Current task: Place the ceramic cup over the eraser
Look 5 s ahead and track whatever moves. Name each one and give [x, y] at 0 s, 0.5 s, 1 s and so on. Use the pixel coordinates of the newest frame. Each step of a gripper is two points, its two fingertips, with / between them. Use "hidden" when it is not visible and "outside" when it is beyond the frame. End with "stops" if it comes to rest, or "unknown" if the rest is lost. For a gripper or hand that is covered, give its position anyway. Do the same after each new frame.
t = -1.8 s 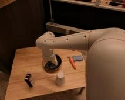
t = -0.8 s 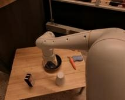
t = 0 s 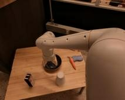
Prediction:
robot's right gripper: [44, 65]/[56, 64] [46, 65]/[58, 64] [57, 65]/[69, 66] [55, 68]/[67, 70] [54, 70]/[66, 73] [53, 72]/[65, 74] [55, 73]/[67, 76] [54, 75]/[65, 77] [53, 75]/[65, 77] [57, 76]/[61, 76] [59, 75]/[60, 75]

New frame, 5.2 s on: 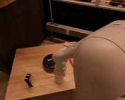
white ceramic cup: [60, 77] [54, 67] [48, 61] [43, 63] [36, 66] [31, 68] [29, 71] [28, 73] [27, 74] [28, 75] [27, 76]
robot's right gripper: [59, 74]/[60, 75] [54, 64]/[55, 64] [47, 57]/[48, 57] [43, 59]/[44, 58] [35, 62]/[36, 61] [29, 64]/[30, 63] [27, 66]/[28, 65] [27, 68]/[28, 67] [26, 69]/[27, 68] [26, 70]/[27, 69] [25, 71]/[26, 70]

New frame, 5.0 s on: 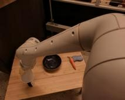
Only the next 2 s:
white ceramic cup: [27, 76] [29, 79] [29, 79] [31, 79] [33, 80]
robot's right gripper: [25, 71]/[26, 70] [25, 74]/[28, 72] [21, 78]/[33, 69] [20, 78]/[35, 68] [21, 76]/[36, 68]

